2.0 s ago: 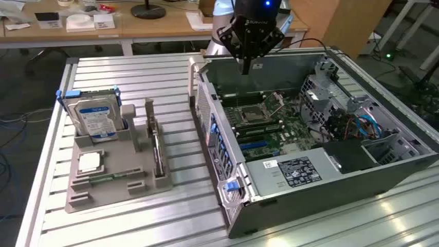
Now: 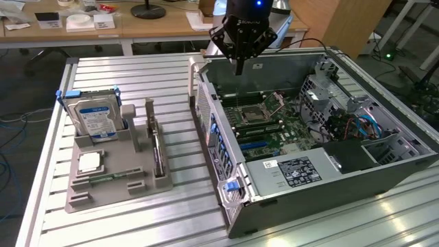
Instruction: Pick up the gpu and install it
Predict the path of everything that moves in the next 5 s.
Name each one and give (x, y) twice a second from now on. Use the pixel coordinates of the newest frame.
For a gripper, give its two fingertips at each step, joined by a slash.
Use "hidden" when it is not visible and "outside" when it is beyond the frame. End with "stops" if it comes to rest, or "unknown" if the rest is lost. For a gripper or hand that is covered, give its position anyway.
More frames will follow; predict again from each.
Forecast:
gripper: (236, 73)/(236, 73) (234, 74)/(233, 74) (231, 74)/(230, 74) (227, 74)/(227, 74) (224, 74)/(224, 74) (222, 75)/(221, 75) (219, 75)/(219, 75) (217, 75)/(217, 75) (213, 76)/(213, 76) (210, 76)/(209, 76) (207, 76)/(206, 76)

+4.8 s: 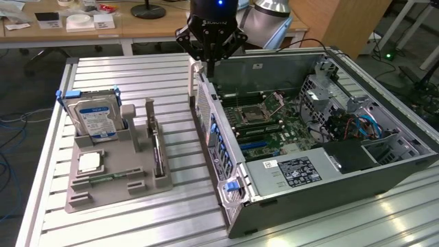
gripper: (208, 76)/(208, 76) (205, 76)/(205, 76) (203, 77)/(202, 77) (200, 77)/(199, 77) (197, 77)/(197, 77) (194, 77)/(194, 77) (191, 78)/(191, 78) (189, 78)/(189, 78) (187, 78)/(186, 78) (184, 79)/(184, 79) (181, 79)/(181, 79)

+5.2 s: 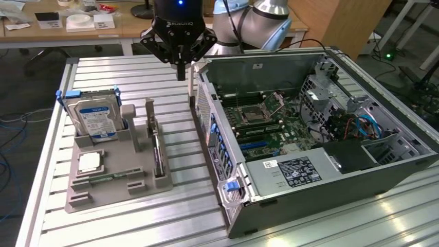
gripper: (180, 79)/(180, 79) (177, 80)/(177, 80) (175, 81)/(174, 81) (172, 82)/(172, 82) (170, 83)/(170, 83) (167, 84)/(166, 84) (162, 85)/(161, 85) (156, 86)/(156, 86) (149, 88)/(149, 88) (142, 89)/(141, 89) (140, 89)/(140, 89)

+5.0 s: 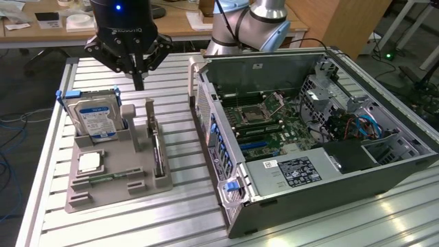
gripper: (140, 89)/(140, 89) (140, 89)/(140, 89) (140, 89)/(140, 89) (140, 89)/(140, 89) (144, 89)/(136, 90) (150, 88)/(129, 90) (155, 87)/(123, 89) (156, 86)/(121, 89) stops

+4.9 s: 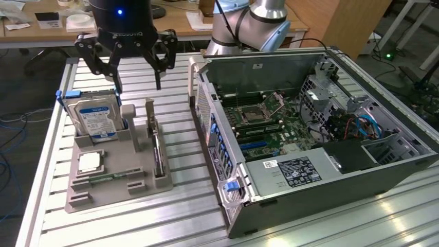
gripper: (157, 89)/(122, 92) (157, 90)/(122, 93) (157, 91)/(122, 94) (157, 92)/(123, 95) (157, 94)/(123, 97) (157, 96)/(123, 99) (158, 98)/(124, 101) (158, 100)/(124, 103) (158, 101)/(125, 105) (159, 103)/(125, 107) (159, 105)/(126, 109)

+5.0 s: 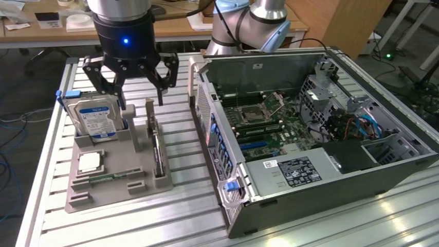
gripper: (159, 105)/(126, 109) (159, 107)/(126, 111) (159, 110)/(127, 113) (160, 112)/(128, 116) (160, 113)/(128, 117) (160, 114)/(129, 118) (161, 115)/(129, 119) (161, 117)/(130, 121) (161, 119)/(130, 122) stops

